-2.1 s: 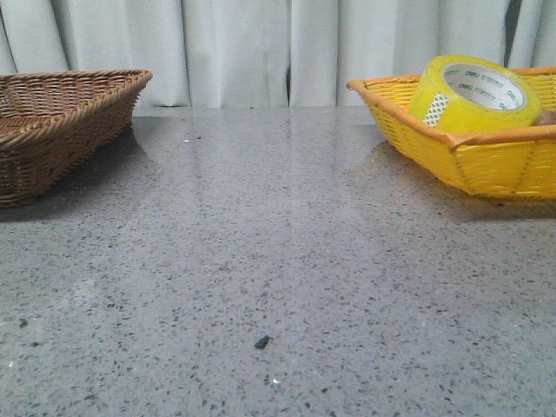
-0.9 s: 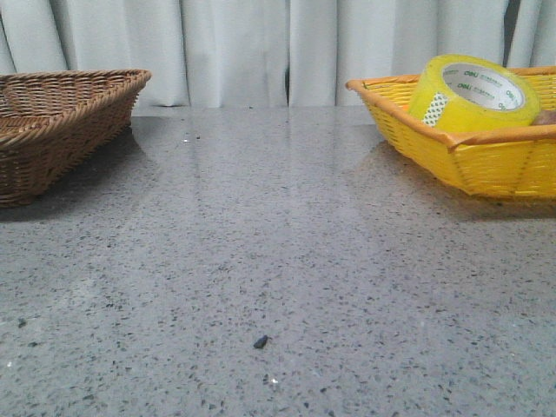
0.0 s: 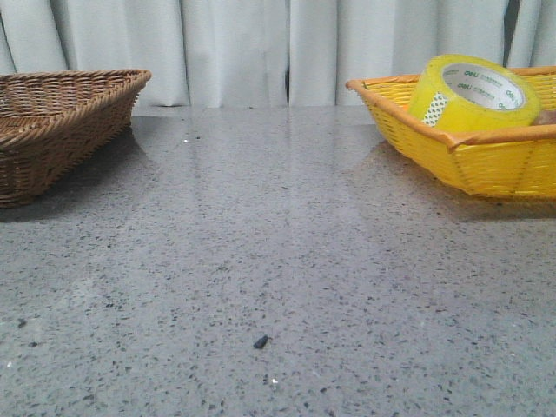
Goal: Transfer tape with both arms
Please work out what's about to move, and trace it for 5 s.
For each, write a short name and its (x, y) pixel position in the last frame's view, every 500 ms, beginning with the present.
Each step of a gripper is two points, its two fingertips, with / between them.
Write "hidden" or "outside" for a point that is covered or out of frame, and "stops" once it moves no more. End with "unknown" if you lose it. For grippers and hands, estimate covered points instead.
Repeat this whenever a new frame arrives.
yellow tape roll: (474, 101) (474, 101) (474, 101) (474, 101) (474, 101) (474, 101) (474, 101) (479, 100) (490, 99) hidden (300, 136)
right gripper: outside outside outside outside outside outside outside (430, 48)/(496, 52) (431, 96)/(462, 88) outside (241, 128)/(268, 118)

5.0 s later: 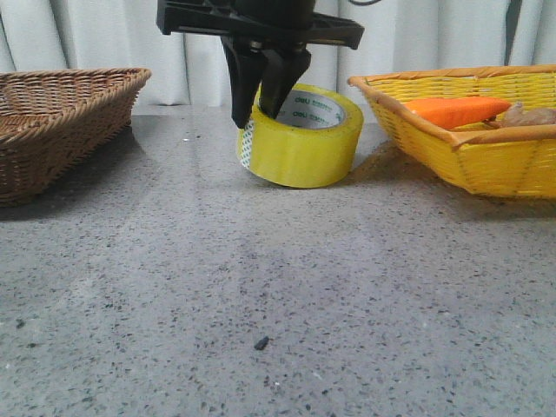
yellow tape roll: (300, 136) (255, 151) (255, 151) (255, 151) (256, 122) (198, 0) (8, 24) (4, 121) (4, 124) stops
left gripper: outside outside (78, 0)/(129, 19) (179, 106)/(235, 101) (203, 147)/(242, 143) outside outside outside outside outside outside

